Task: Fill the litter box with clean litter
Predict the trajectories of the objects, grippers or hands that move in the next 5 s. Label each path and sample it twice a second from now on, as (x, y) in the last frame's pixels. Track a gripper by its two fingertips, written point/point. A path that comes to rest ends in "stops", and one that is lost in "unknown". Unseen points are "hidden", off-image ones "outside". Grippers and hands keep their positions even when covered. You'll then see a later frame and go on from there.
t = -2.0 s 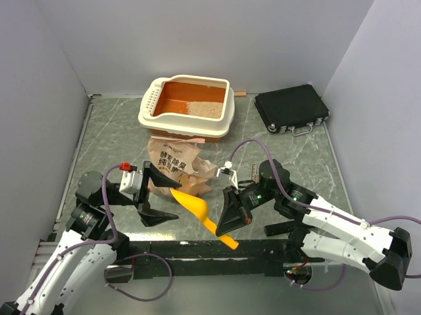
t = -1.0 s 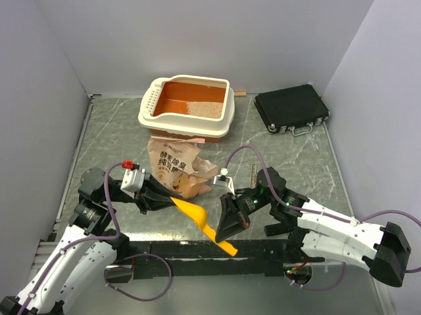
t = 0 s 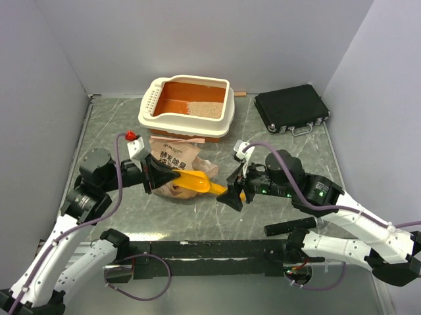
yellow plastic scoop: (203, 184) (188, 171) (187, 167) (187, 164) (189, 163) (190, 163) (190, 163) (190, 164) (195, 158) (203, 126) (210, 105)
robot's left gripper: (180, 174)/(180, 174) (167, 165)/(167, 166) (160, 164)/(161, 164) (164, 161)/(164, 161) (166, 160)/(167, 160) (168, 160)/(168, 160) (168, 160)/(168, 160) (169, 161)/(169, 161) (157, 153)/(172, 162) (141, 139)/(161, 146) (138, 131)/(161, 136)
robot's right gripper: (217, 198)/(226, 180) (202, 179)/(213, 159) (218, 159)/(221, 147) (223, 167)/(220, 156) (222, 170)/(218, 161) (221, 169)/(218, 161) (218, 166)/(216, 163) (218, 167)/(217, 165) (224, 167)/(223, 164) (230, 129)/(233, 126) (220, 107)/(225, 106)

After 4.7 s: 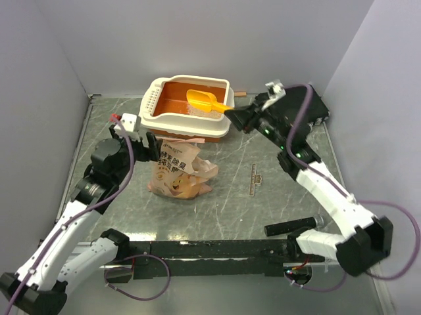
yellow plastic scoop: (207, 102) (212, 107) (218, 114) (233, 128) (244, 137) (243, 146) (238, 168) (244, 168) (231, 172) (209, 180) (196, 179)
tan printed litter bag: (180, 167) (180, 167) (180, 167) (180, 168) (180, 169) (180, 169) (181, 170) (181, 171) (182, 178) (181, 182) (182, 184)
cream and orange litter box: (187, 108) (187, 108) (190, 110) (202, 120) (215, 130) (222, 134) stops
robot's left gripper: (139, 134)/(161, 139) (137, 132)/(160, 137) (138, 135)/(161, 140) (140, 136)/(163, 142) (143, 137)/(165, 145) (154, 124)/(173, 142) (169, 130)/(179, 151) (169, 146)/(171, 151) (166, 165)/(166, 165) (159, 166)/(159, 166) (159, 170)/(159, 170)
robot's right gripper: (226, 111)/(230, 109) (218, 107)/(223, 106) (221, 116)/(225, 115) (236, 130)/(242, 129) (259, 140)/(265, 139) (251, 150)/(256, 147) (248, 173)/(253, 170) (259, 175)/(263, 172) (248, 176)/(252, 173) (223, 178)/(227, 175) (203, 174)/(208, 172)

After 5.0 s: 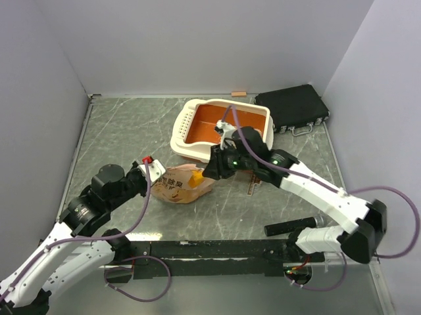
yellow plastic scoop: (196, 179) (192, 177) (189, 176) (182, 183) (176, 190) (179, 191) (188, 189) (199, 194) (203, 191) stops
tan printed litter bag: (182, 184) (180, 183) (179, 183) (173, 187) (167, 192) (168, 192) (171, 193) (174, 194) stops
robot's right gripper: (203, 174)/(208, 172) (207, 170)/(212, 168) (195, 172)/(200, 171) (189, 180)/(192, 181) (184, 192)/(186, 194) (193, 194)/(194, 196) (209, 191)/(211, 193) (220, 197)/(220, 199) (225, 196)/(224, 197) stops

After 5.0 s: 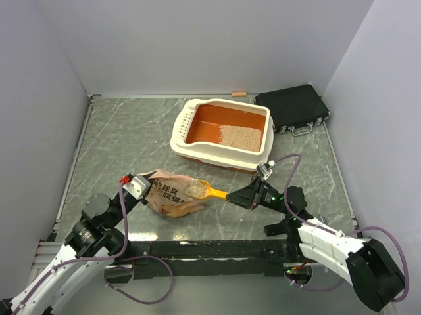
yellow plastic scoop: (204, 190) (206, 191) (208, 188) (212, 180) (216, 172) (217, 164) (216, 157) (217, 146) (224, 132) (235, 124) (246, 130)
robot's left gripper: (158, 172)/(158, 172) (157, 172)/(157, 172) (155, 171)/(155, 171) (153, 169)/(153, 169) (152, 169)/(152, 169) (152, 169)/(152, 169) (153, 169)/(153, 169) (153, 169)/(153, 169) (152, 169)/(152, 169) (151, 169)/(151, 169) (151, 165)/(151, 165)
robot's right gripper: (226, 195)/(226, 196) (230, 197)/(229, 198) (233, 197)/(233, 198) (236, 194)/(236, 195) (237, 185)/(237, 187) (235, 178)/(235, 180) (235, 173)/(235, 175) (237, 162)/(236, 165) (238, 148)/(238, 151) (248, 133)/(250, 136) (254, 139)/(258, 142)

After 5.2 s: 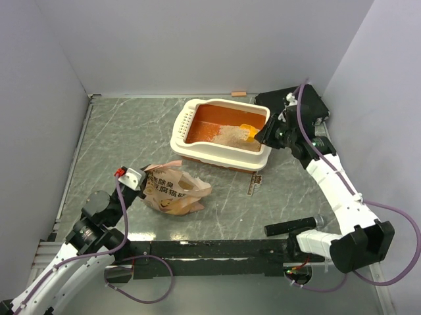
yellow plastic scoop: (250, 133) hidden (245, 135) (222, 161) (210, 175) (203, 181) (197, 185) (193, 185) (189, 187) (188, 191) (192, 192)
robot's right gripper: (255, 137)/(260, 138) (248, 129)/(254, 128) (252, 145)/(258, 143) (230, 185)/(234, 184) (227, 182)/(230, 180) (224, 186)/(227, 184) (211, 187)/(214, 185) (203, 181)/(208, 179) (193, 188)/(198, 186) (194, 201)/(198, 201) (207, 201)/(209, 202)

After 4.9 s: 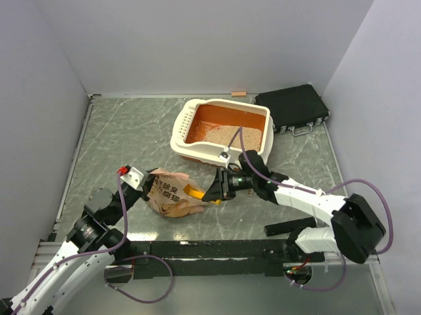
yellow plastic scoop: (191, 192) (196, 192) (201, 192) (205, 193) (206, 194) (210, 188) (215, 162) (231, 137) (236, 134) (242, 133) (246, 136)
robot's left gripper: (158, 169)/(158, 169) (157, 170)/(157, 170) (157, 169)/(157, 169) (157, 169)/(157, 169) (153, 168)/(153, 168) (148, 165)/(148, 165) stops
robot's right gripper: (203, 199)/(205, 200) (214, 202)/(215, 203) (218, 204)/(219, 205) (223, 206)/(223, 207) (227, 208)/(227, 210) (229, 206)/(229, 207) (229, 182)/(229, 184) (234, 154)/(235, 157) (238, 140)/(242, 142) (247, 150)/(252, 149) (244, 137)/(250, 135)

